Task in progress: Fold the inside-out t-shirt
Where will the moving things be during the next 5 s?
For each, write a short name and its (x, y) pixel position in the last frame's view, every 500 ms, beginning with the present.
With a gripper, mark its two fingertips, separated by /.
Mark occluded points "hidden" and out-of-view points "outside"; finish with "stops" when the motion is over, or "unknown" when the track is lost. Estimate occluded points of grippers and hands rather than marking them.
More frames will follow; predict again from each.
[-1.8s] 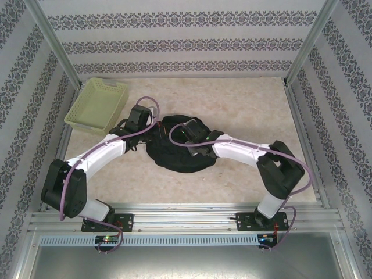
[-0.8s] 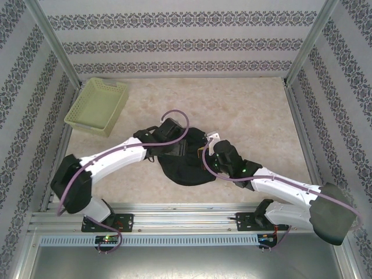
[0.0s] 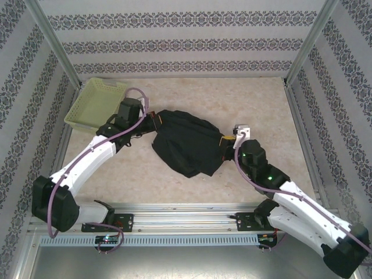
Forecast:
black t-shirt: (188, 142) (185, 152) (182, 147) (180, 142) (179, 139) (182, 142) (186, 145) (188, 147) stops
robot's left gripper: (158, 120)/(158, 120) (160, 141)/(160, 141) (160, 142)/(160, 142) (156, 140)/(156, 140) (150, 120)/(152, 119) (164, 138)/(180, 141) (173, 147)/(185, 150) (174, 143)/(178, 144) (181, 146)/(190, 150) (176, 140)/(182, 142) (172, 130)/(172, 130)
robot's right gripper: (223, 138)/(223, 138) (207, 167)/(215, 165) (197, 138)/(205, 136) (203, 140)/(203, 140) (215, 129)/(215, 129) (208, 140)/(208, 140) (206, 134)/(207, 134) (208, 135)/(208, 135) (208, 135)/(208, 135) (209, 136)/(209, 136) (222, 133)/(222, 133)

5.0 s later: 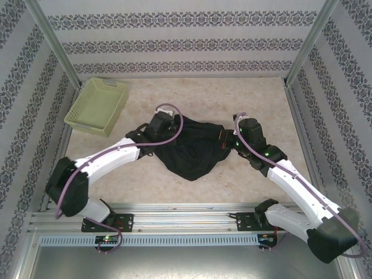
black t-shirt: (190, 146) (189, 147) (188, 147) (188, 147) (189, 146) (190, 146) (179, 124) (176, 143) stops
robot's left gripper: (172, 130)/(172, 130) (177, 121)/(177, 121) (180, 125)/(180, 125) (181, 125)/(181, 125) (168, 128)/(178, 129) (165, 146)/(170, 147) (146, 99)/(146, 99) (154, 144)/(164, 143) (179, 144)/(190, 147) (178, 136)/(187, 137) (179, 135)/(188, 135)
robot's right gripper: (222, 133)/(222, 134) (223, 130)/(229, 131) (191, 144)/(199, 140) (182, 138)/(187, 135) (202, 129)/(202, 129) (210, 132)/(210, 132) (234, 113)/(234, 113) (227, 139)/(227, 139) (218, 140)/(218, 140) (218, 146)/(218, 146) (218, 149)/(219, 149)

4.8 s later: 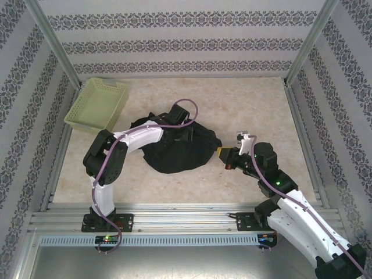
robot's left gripper: (177, 134)/(190, 135) (183, 137)/(183, 137) (176, 148)/(176, 148) (173, 163)/(173, 163) (172, 165)/(172, 165) (167, 166)/(170, 167) (168, 156)/(177, 160) (178, 160)/(178, 160) (175, 157)/(175, 157) (175, 155)/(176, 155) (171, 151)/(171, 151)
robot's right gripper: (218, 149)/(218, 149) (223, 147)/(223, 147) (227, 153)/(233, 154) (188, 156)/(200, 150) (182, 153)/(183, 152) (195, 139)/(195, 139) (187, 144)/(187, 144) (191, 135)/(191, 134) (192, 137)/(202, 136) (184, 159)/(194, 157) (187, 155)/(187, 155)

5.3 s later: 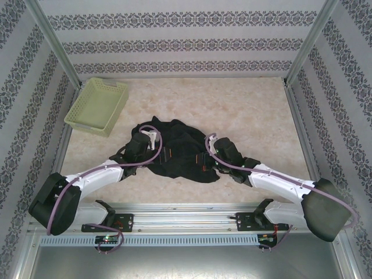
robot's left gripper: (163, 152)/(169, 152) (163, 147)/(173, 150) (169, 152)/(177, 155) (170, 154)/(170, 154) (180, 155)/(180, 155) (185, 155)/(185, 155) (180, 151)/(181, 151) (170, 152)/(178, 154) (171, 156)/(179, 159) (172, 157)/(180, 160) (165, 153)/(174, 155)
robot's right gripper: (197, 157)/(197, 157) (190, 159)/(190, 159) (189, 161)/(189, 160) (196, 157)/(196, 157) (197, 161)/(206, 158) (187, 165)/(194, 162) (191, 172)/(191, 172) (189, 178)/(192, 176) (190, 166)/(196, 164) (189, 167)/(196, 166) (196, 165)/(196, 165)

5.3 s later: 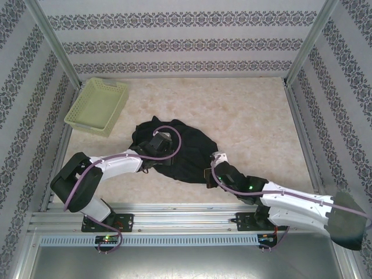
robot's left gripper: (163, 154)/(172, 155) (175, 154)/(184, 157) (182, 159)/(188, 162) (180, 170)/(180, 170) (179, 176)/(179, 176) (179, 177)/(179, 177) (177, 177)/(177, 177) (181, 175)/(181, 175) (183, 177)/(183, 177) stops
robot's right gripper: (206, 171)/(206, 170) (206, 174)/(206, 174) (197, 176)/(197, 176) (200, 175)/(203, 174) (192, 171)/(198, 170) (192, 168)/(199, 167) (196, 163)/(197, 163) (204, 172)/(208, 172) (196, 169)/(204, 168) (198, 167)/(204, 167) (202, 166)/(202, 166)

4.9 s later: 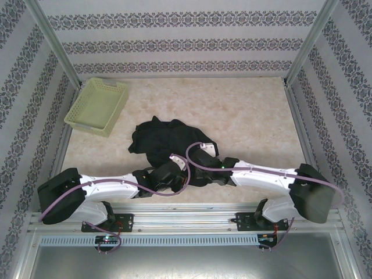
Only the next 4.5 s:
robot's left gripper: (184, 177)/(184, 177) (177, 161)/(187, 166) (189, 150)/(202, 157) (183, 141)/(197, 145) (173, 137)/(187, 139) (173, 139)/(187, 140) (174, 141)/(188, 142) (174, 141)/(188, 142) (174, 141)/(188, 142) (166, 139)/(186, 141)
robot's right gripper: (202, 166)/(202, 166) (208, 174)/(208, 174) (207, 175)/(209, 175) (211, 176)/(211, 176) (225, 171)/(225, 171) (233, 168)/(237, 169) (200, 164)/(208, 165) (194, 159)/(199, 159) (205, 154)/(205, 154) (225, 148)/(225, 148)

